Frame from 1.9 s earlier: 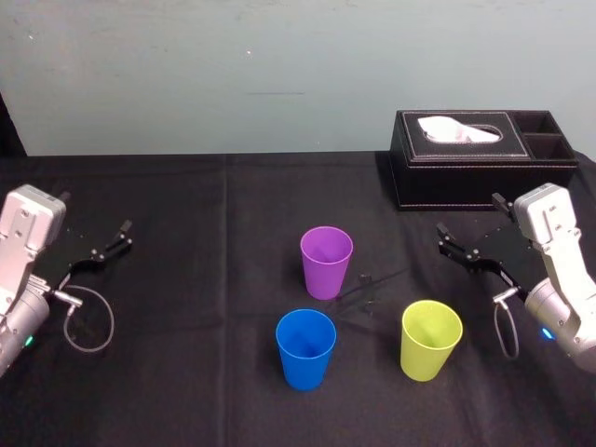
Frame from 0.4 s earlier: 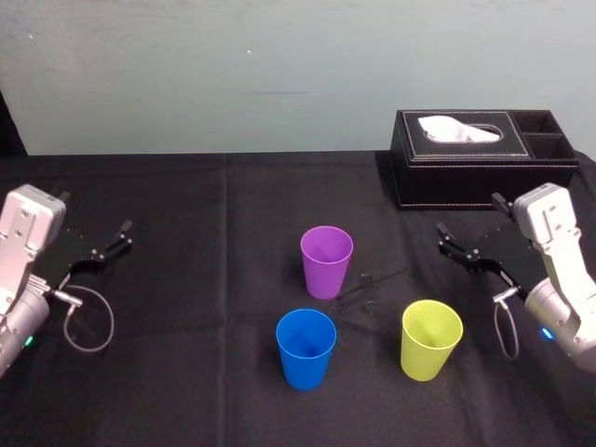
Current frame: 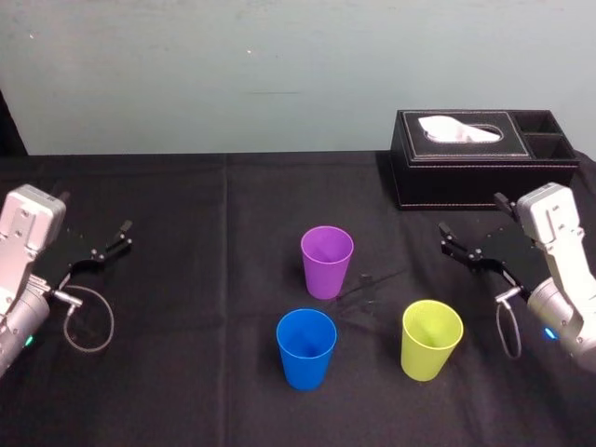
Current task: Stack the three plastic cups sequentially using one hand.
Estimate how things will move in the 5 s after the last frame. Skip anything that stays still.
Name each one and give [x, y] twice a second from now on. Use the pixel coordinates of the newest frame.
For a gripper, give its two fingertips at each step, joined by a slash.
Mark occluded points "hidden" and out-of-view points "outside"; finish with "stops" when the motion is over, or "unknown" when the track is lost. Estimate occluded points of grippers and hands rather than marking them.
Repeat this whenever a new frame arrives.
robot's right gripper: [439, 221]/[490, 194] [461, 220]/[513, 193] [491, 228]/[543, 199] [482, 276]/[524, 235] [478, 316]/[511, 270] [478, 349]/[504, 298] [453, 371]/[477, 319] [444, 366]/[468, 316] [433, 364]/[457, 316] [421, 358]/[445, 312] [407, 351]/[433, 308]

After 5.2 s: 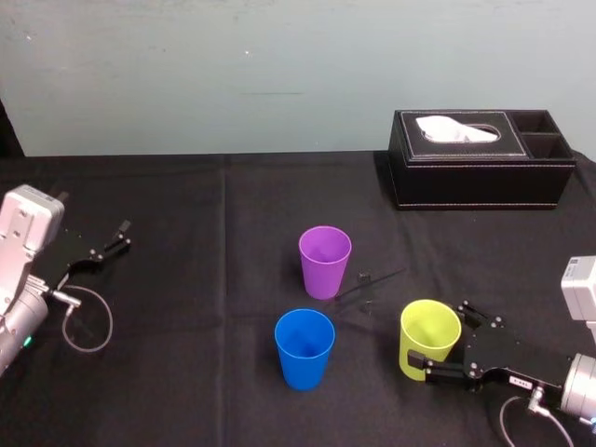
yellow-green plastic cup: [430, 340] [430, 338] [430, 336] [430, 324] [433, 270] [399, 234] [366, 222] [340, 215] [332, 215] [328, 216] [328, 220]
robot's right gripper: [405, 351]/[432, 307] [408, 346]/[429, 311] [409, 344]/[428, 312] [411, 335]/[432, 302] [414, 276]/[441, 246] [376, 235]/[405, 206] [337, 221]/[366, 192] [316, 216]/[345, 189] [309, 215]/[338, 189] [305, 216]/[334, 189] [305, 220]/[334, 193]

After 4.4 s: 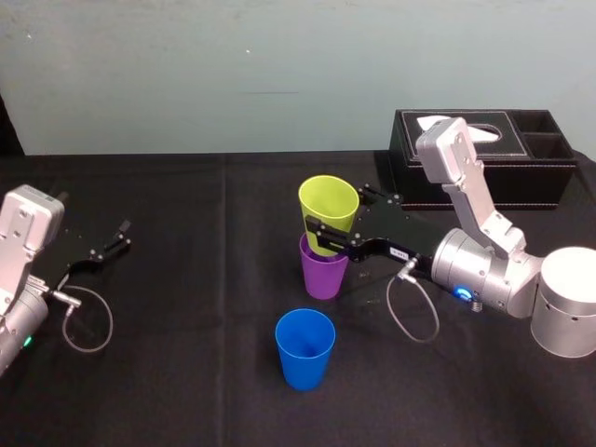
yellow-green plastic cup: [328, 215] [328, 219] [328, 223] [328, 226] [327, 243] [326, 256] stops
robot's right gripper: [305, 216]/[334, 189] [305, 219]/[334, 192] [305, 225]/[333, 199] [305, 227]/[334, 200] [301, 232]/[339, 195] [301, 231]/[340, 195] [317, 226]/[356, 189] [343, 237]/[381, 194] [359, 294]/[390, 245] [350, 348]/[378, 296] [341, 357]/[368, 305]

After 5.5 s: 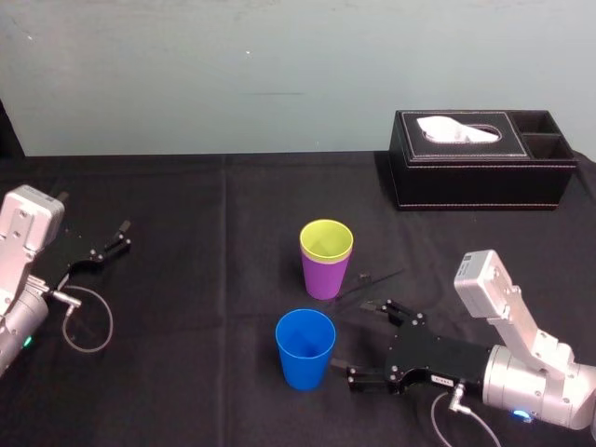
blue plastic cup: [305, 348] [305, 348] [305, 348] [305, 348] [305, 348] [305, 348] [305, 347] [305, 347] [305, 347] [317, 334] [327, 318]
robot's right gripper: [328, 360]/[356, 310] [315, 368]/[342, 316] [302, 373]/[329, 321] [291, 372]/[318, 320] [282, 369]/[309, 318] [280, 368]/[307, 318] [284, 360]/[304, 323] [284, 360]/[304, 324] [284, 360]/[304, 324] [295, 345]/[315, 309] [304, 330]/[324, 293]

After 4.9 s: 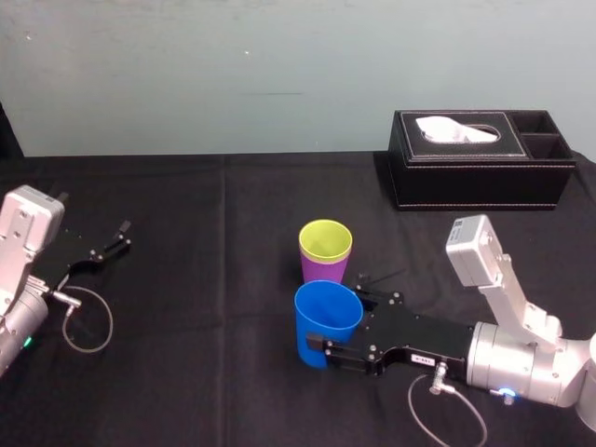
blue plastic cup: [326, 322] [331, 302] [333, 282] [329, 269] [329, 261] [333, 250] [341, 228] [340, 214] [335, 207] [332, 210] [330, 223]
robot's right gripper: [304, 333]/[323, 296] [308, 316]/[328, 278] [310, 293]/[331, 255] [306, 281]/[326, 243] [306, 270]/[326, 234] [310, 261]/[331, 227] [319, 235]/[341, 203] [319, 219]/[341, 189] [313, 213]/[336, 184] [311, 217]/[334, 188] [309, 225]/[332, 197]

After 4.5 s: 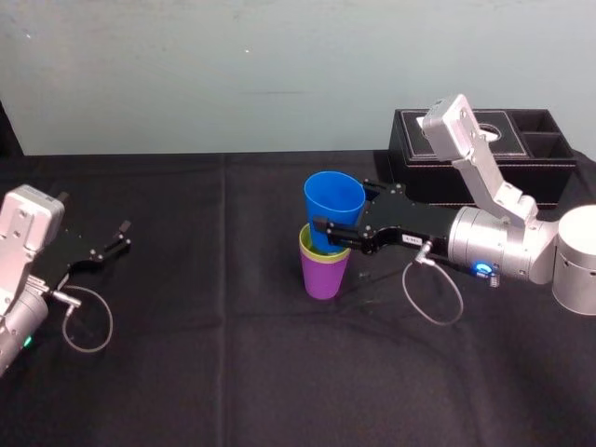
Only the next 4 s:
blue plastic cup: [332, 210] [330, 223] [328, 237] [326, 250] stops
robot's right gripper: [311, 217]/[334, 188] [309, 225]/[332, 197] [307, 228]/[335, 194] [306, 230]/[337, 191] [306, 230]/[337, 191] [327, 211]/[360, 174] [384, 172]/[423, 145] [430, 176]/[470, 154] [436, 186]/[476, 164]

